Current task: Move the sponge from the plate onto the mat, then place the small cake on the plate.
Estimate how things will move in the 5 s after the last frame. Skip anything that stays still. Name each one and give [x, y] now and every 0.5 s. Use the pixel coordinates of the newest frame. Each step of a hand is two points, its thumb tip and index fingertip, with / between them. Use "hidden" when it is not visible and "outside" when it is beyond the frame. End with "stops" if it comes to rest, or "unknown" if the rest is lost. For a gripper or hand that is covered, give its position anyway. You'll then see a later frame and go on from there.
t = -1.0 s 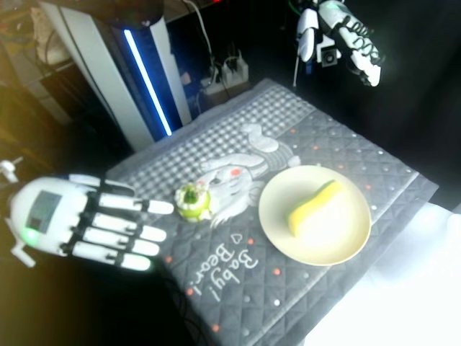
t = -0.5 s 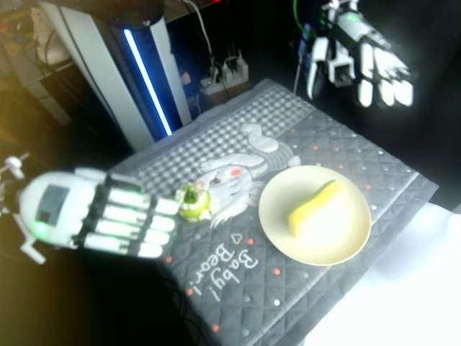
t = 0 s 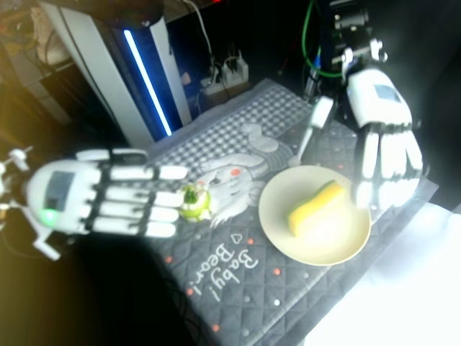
yellow and green sponge: [317, 209] [310, 191] [303, 173] [285, 150] [268, 131] stops
left robot hand: [146, 156]/[187, 172] [148, 154]/[191, 173] [150, 152]/[194, 174] [155, 160]/[198, 182] [164, 167]/[205, 187] [181, 163]/[222, 179] [181, 174]/[225, 191] [186, 190]/[208, 199] [238, 172]/[264, 178] [297, 180]/[320, 183] [305, 166]/[344, 160]
right robot hand: [297, 160]/[362, 206] [302, 154]/[344, 191] [306, 149]/[326, 177] [291, 130]/[302, 154] [272, 113]/[281, 136] [256, 107]/[284, 137] [254, 89]/[299, 113] [258, 87]/[303, 109] [255, 91]/[298, 114] [253, 94]/[295, 118] [254, 94]/[295, 119]

